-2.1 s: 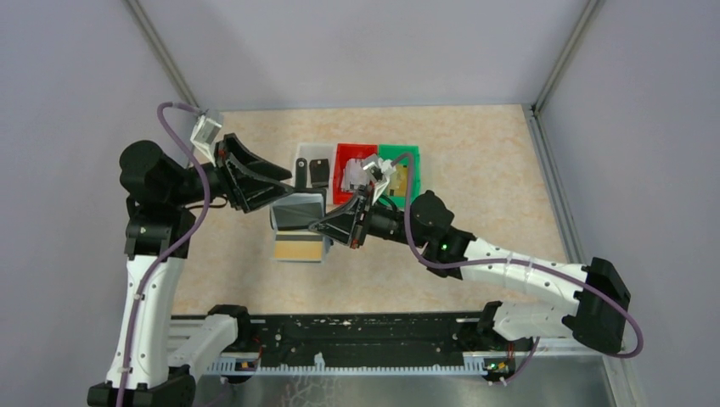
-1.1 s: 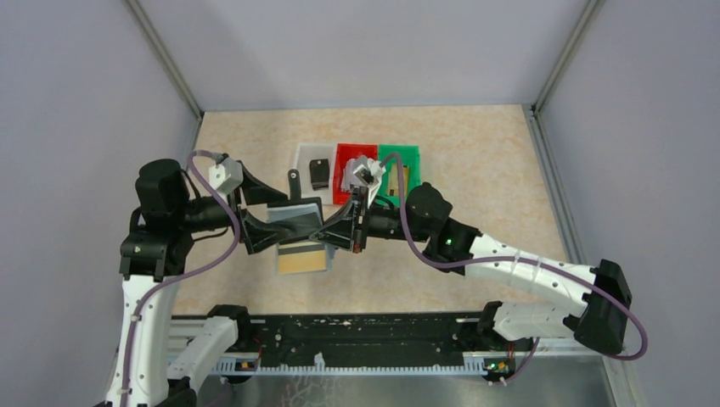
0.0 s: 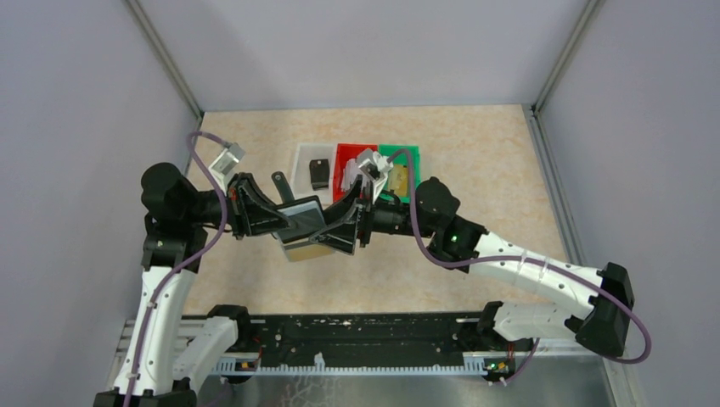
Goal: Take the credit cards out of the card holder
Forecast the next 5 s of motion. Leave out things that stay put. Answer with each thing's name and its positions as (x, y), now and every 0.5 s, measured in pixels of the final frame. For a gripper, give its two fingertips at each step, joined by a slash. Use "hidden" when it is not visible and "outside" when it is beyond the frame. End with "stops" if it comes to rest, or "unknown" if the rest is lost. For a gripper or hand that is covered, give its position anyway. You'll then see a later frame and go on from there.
black card holder with clear sleeves: (304, 227) (304, 229) (301, 228) (297, 226) (295, 224) (295, 221) (294, 216) (291, 208) (291, 205) (289, 201) (289, 199)
black credit card: (303, 223) (300, 224) (296, 222) (293, 220) (291, 218) (292, 216) (293, 211) (290, 204) (289, 200) stops
robot's left gripper: (296, 224)/(296, 224) (295, 223)/(294, 224) (297, 215)/(293, 229) (296, 216)/(295, 218) (297, 210)/(296, 212) (297, 206)/(297, 206) (298, 200)/(298, 200) (296, 194)/(296, 194) (296, 191)/(296, 191) (294, 186)/(294, 186) (295, 181)/(295, 181)
robot's right gripper: (310, 234)/(313, 219) (308, 218)/(308, 218) (306, 217)/(306, 217) (302, 212)/(302, 212) (300, 212)/(300, 212) (301, 209)/(301, 209) (322, 193)/(326, 186) (309, 222)/(312, 218) (294, 215)/(296, 213) (291, 204)/(291, 204) (294, 201)/(294, 201)

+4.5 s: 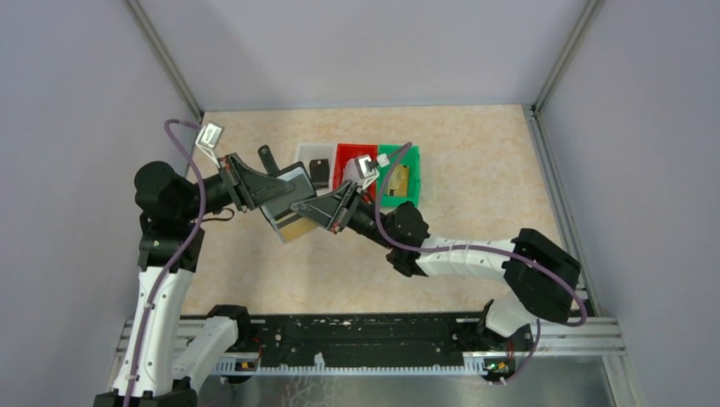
black card holder with clear sleeves: (289, 201) (289, 199) (289, 197) (290, 197) (289, 197) (290, 200) (290, 202) (289, 198) (283, 189) (278, 181) (278, 177)
black credit card: (288, 197) (288, 195) (288, 193) (289, 194) (289, 195) (290, 198) (290, 199) (291, 198) (294, 198) (303, 197) (338, 189)
robot's left gripper: (294, 186)/(294, 186) (295, 181)/(295, 181) (293, 177)/(293, 177) (293, 176)/(293, 176) (291, 174)/(291, 174) (292, 179)/(291, 179) (292, 182)/(292, 182) (291, 178)/(291, 178) (291, 177)/(291, 177) (282, 164)/(282, 164) (277, 156)/(277, 156)
robot's right gripper: (291, 204)/(291, 204) (294, 201)/(294, 201) (295, 201)/(295, 201) (297, 201)/(297, 201) (297, 203)/(297, 203) (296, 205)/(296, 205) (295, 206)/(295, 206) (296, 205)/(296, 205) (297, 205)/(297, 205) (300, 203)/(300, 203) (344, 196)/(344, 196)

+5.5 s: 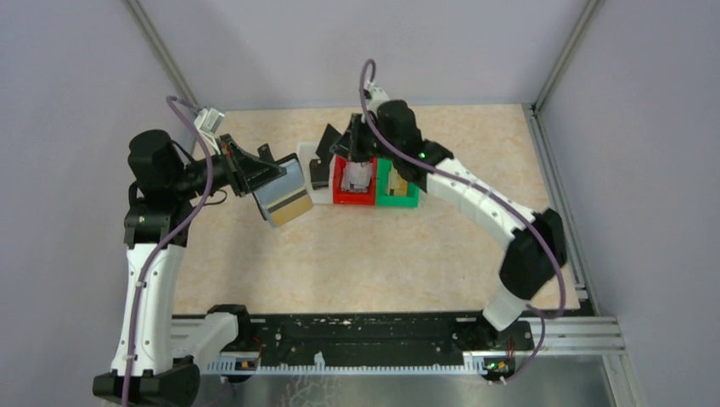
black card holder with clear sleeves: (281, 190) (286, 209) (286, 208) (286, 211) (286, 215) (288, 220) (287, 225) (291, 213) (297, 196) (301, 181) (299, 172)
black credit card: (328, 144) (320, 167) (319, 169) (318, 169) (316, 173) (316, 173) hidden hidden hidden hidden hidden
robot's left gripper: (285, 170)/(285, 170) (290, 189)/(290, 189) (291, 191)/(291, 191) (291, 195)/(291, 195) (291, 199)/(291, 199) (291, 205)/(291, 205) (291, 210)/(291, 210) (291, 204)/(288, 221) (288, 192)/(291, 216) (290, 196)/(291, 217) (292, 205)/(289, 224)
robot's right gripper: (332, 150)/(332, 150) (320, 169)/(320, 169) (320, 170)/(320, 170) (319, 164)/(325, 163) (320, 149)/(337, 146) (328, 177)/(339, 148) (293, 238)/(295, 210) (287, 229)/(287, 229) (306, 195)/(306, 195) (307, 182)/(307, 182) (303, 176)/(303, 176)

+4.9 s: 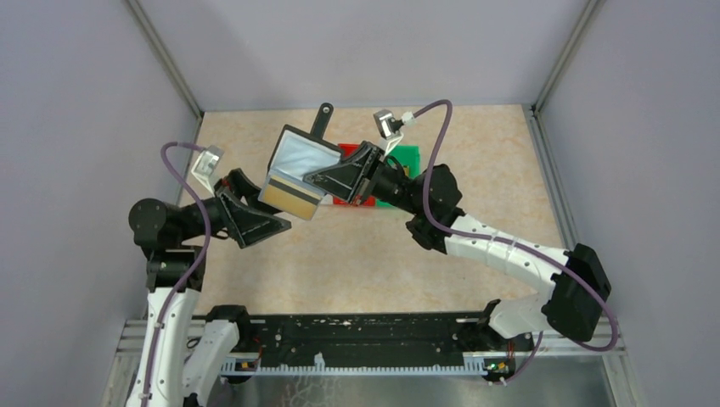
black card holder with clear sleeves: (299, 172) (296, 168) (292, 164) (288, 160) (280, 156) (258, 179) (253, 198) (255, 204) (268, 196) (281, 187) (286, 186)
robot's left gripper: (292, 204)/(290, 223) (289, 206)/(284, 227) (288, 199)/(288, 215) (285, 196)/(281, 217) (266, 183)/(269, 221) (256, 197)/(265, 250) (244, 216)/(255, 283) (244, 195)/(247, 243) (254, 197)/(254, 224) (261, 198)/(262, 210) (268, 193)/(271, 203)
robot's right gripper: (304, 176)/(304, 176) (300, 168)/(300, 168) (292, 176)/(292, 176) (297, 163)/(297, 163) (296, 156)/(296, 156) (276, 189)/(276, 189) (267, 196)/(267, 196) (268, 208)/(268, 208) (281, 195)/(281, 195) (292, 193)/(292, 191) (315, 191)/(315, 173)

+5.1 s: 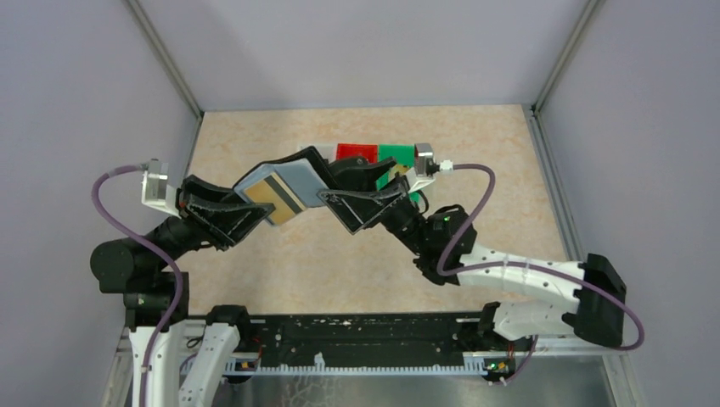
black card holder with clear sleeves: (286, 187) (289, 197) (292, 203) (292, 213) (292, 224) (295, 224) (296, 208) (295, 201) stops
robot's left gripper: (270, 192)/(272, 202) (272, 195)/(278, 206) (275, 202)/(280, 214) (282, 208)/(287, 236) (285, 223)/(285, 242) (285, 225)/(285, 238) (286, 206)/(288, 215) (286, 203)/(289, 210) stops
robot's right gripper: (320, 189)/(323, 169) (292, 203)/(310, 166) (298, 203)/(299, 199) (295, 222)/(295, 222) (298, 222)/(298, 222) (304, 219)/(306, 203) (347, 184)/(349, 160) (297, 226)/(304, 211) (309, 217)/(312, 210) (302, 219)/(303, 215) (299, 215)/(299, 215)

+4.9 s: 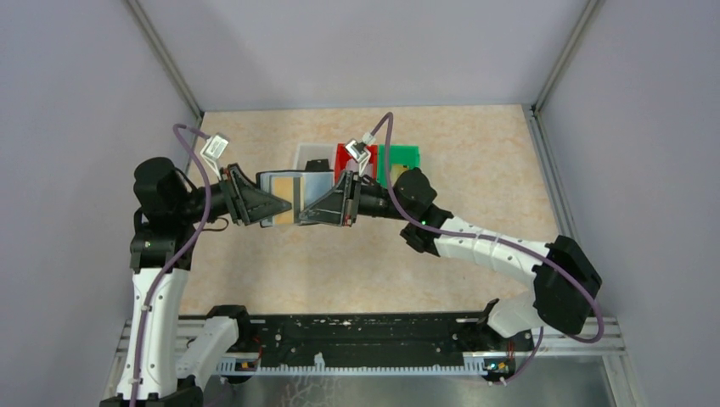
robot's right gripper: (299, 215)/(299, 215) (301, 215)/(301, 215) (302, 211)/(302, 211) (307, 213)/(307, 213) (302, 211)/(301, 210) (300, 208)/(300, 207) (301, 199)/(301, 199) (308, 199)/(308, 199) (308, 196)/(307, 195) (302, 185)/(301, 184) (304, 187)/(304, 187)

